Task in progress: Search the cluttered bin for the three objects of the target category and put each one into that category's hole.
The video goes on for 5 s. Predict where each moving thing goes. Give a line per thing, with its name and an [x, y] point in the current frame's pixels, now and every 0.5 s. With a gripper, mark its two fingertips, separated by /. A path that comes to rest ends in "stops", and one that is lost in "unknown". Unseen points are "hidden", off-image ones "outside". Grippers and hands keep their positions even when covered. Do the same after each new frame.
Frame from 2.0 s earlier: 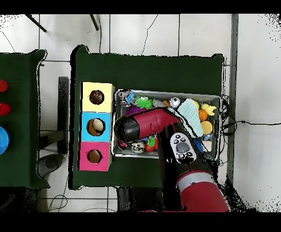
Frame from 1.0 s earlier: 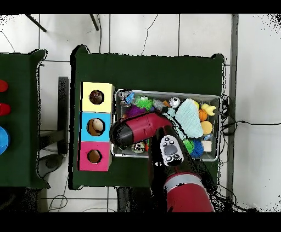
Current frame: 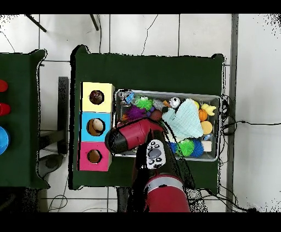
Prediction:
gripper: [132, 122]/[132, 122] [132, 121]/[132, 121] [131, 121]/[131, 121] [130, 119]/[130, 119] [129, 119]/[129, 119] [129, 118]/[129, 118] [128, 122]/[128, 122] [127, 128]/[127, 128] [124, 142]/[124, 142] [119, 153]/[119, 153] [115, 156]/[115, 156]

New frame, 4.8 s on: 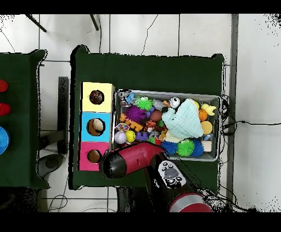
gripper: [117, 154]/[117, 154] [114, 157]/[114, 157] [115, 157]/[115, 157] [115, 157]/[115, 157] [115, 154]/[115, 154] [116, 147]/[116, 147] [117, 142]/[117, 142] [117, 142]/[117, 142] [117, 143]/[117, 143] [121, 140]/[121, 140] [123, 137]/[123, 137]

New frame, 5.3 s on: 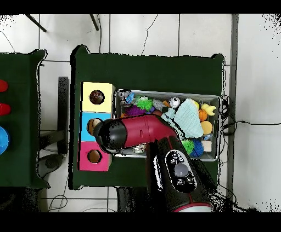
gripper: [121, 135]/[121, 135] [117, 132]/[117, 132] [115, 131]/[115, 131] [116, 131]/[116, 131] [116, 131]/[116, 131] [117, 129]/[117, 129] [118, 130]/[118, 130] [118, 129]/[118, 129] [120, 122]/[120, 122] [125, 113]/[125, 113] [132, 116]/[132, 116]

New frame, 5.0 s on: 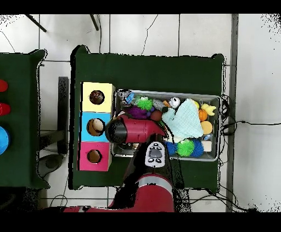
gripper: [132, 116]/[132, 116] [133, 115]/[133, 115] [132, 112]/[132, 112] [134, 111]/[134, 111] [137, 115]/[137, 115] [137, 124]/[137, 124] [134, 130]/[134, 130] [129, 133]/[129, 133] stops

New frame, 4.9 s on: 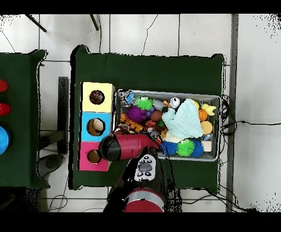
gripper: [130, 132]/[130, 132] [129, 131]/[129, 131] [128, 128]/[128, 128] [126, 121]/[126, 121] [126, 121]/[126, 121] [127, 119]/[127, 119] [126, 118]/[126, 118] [123, 114]/[129, 118] [122, 111]/[129, 116] [120, 116]/[127, 121] [119, 121]/[126, 126]

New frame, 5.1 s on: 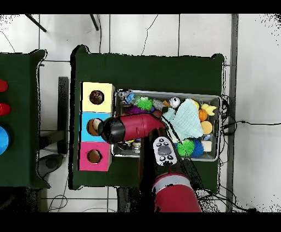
gripper: [119, 124]/[127, 128] [121, 129]/[129, 133] [122, 131]/[129, 135] [121, 130]/[129, 133] [121, 128]/[129, 132] [121, 128]/[128, 132] [122, 128]/[129, 132] [124, 128]/[130, 134] [125, 126]/[130, 132] [126, 122]/[131, 129] [126, 117]/[130, 124]

